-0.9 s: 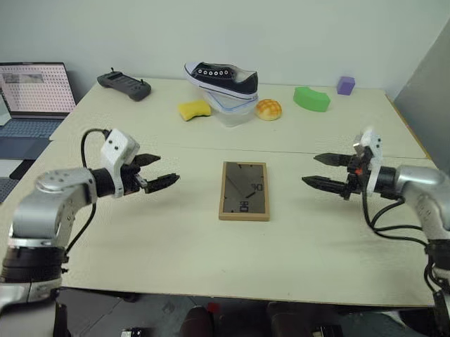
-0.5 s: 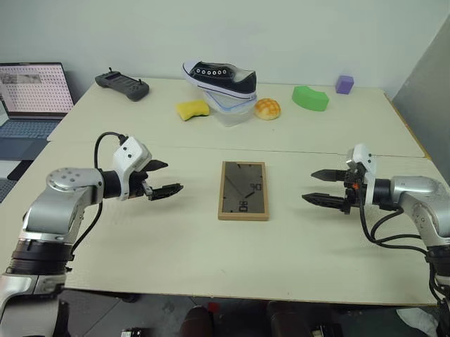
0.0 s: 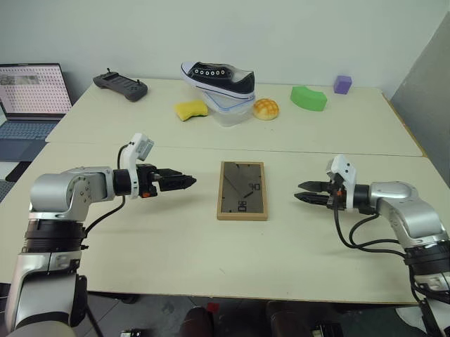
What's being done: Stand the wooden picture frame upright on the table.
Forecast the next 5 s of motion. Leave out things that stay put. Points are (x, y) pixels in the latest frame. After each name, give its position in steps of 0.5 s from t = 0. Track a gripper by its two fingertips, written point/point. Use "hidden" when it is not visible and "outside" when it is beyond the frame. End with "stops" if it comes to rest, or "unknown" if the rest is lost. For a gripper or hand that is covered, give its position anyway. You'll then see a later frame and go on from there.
wooden picture frame: (243, 191) (243, 191) (240, 187) (244, 180) (240, 159) (236, 152) (236, 151) (241, 159) (236, 157) (250, 173) (257, 173)
left gripper: (182, 174)/(196, 180) (210, 202)/(221, 196) (229, 204)/(240, 197) (238, 201)/(247, 195) (233, 186)/(242, 181) (230, 184)/(239, 179) (229, 185)/(238, 179) (233, 192)/(241, 187) (221, 186)/(230, 180) (232, 201)/(242, 194) (237, 201)/(247, 194)
right gripper: (298, 185)/(294, 195) (277, 199)/(275, 203) (263, 201)/(262, 204) (264, 201)/(263, 204) (285, 181)/(281, 187) (259, 147)/(247, 162) (246, 136)/(229, 155) (256, 154)/(244, 177) (316, 128)/(304, 161) (266, 129)/(271, 164) (262, 143)/(265, 156)

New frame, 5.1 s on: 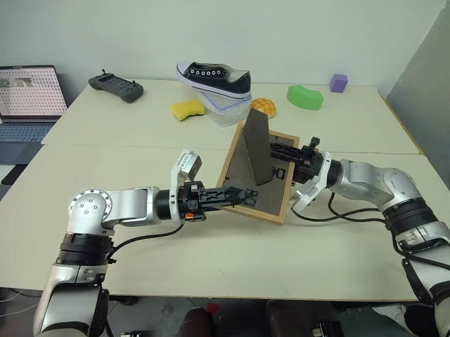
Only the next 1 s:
wooden picture frame: (258, 173) (253, 169) (247, 165)
left gripper: (238, 201)/(248, 194) (215, 191)/(231, 196) (192, 180)/(213, 198)
right gripper: (262, 146)/(264, 154) (255, 164)/(253, 170) (247, 183)/(241, 185)

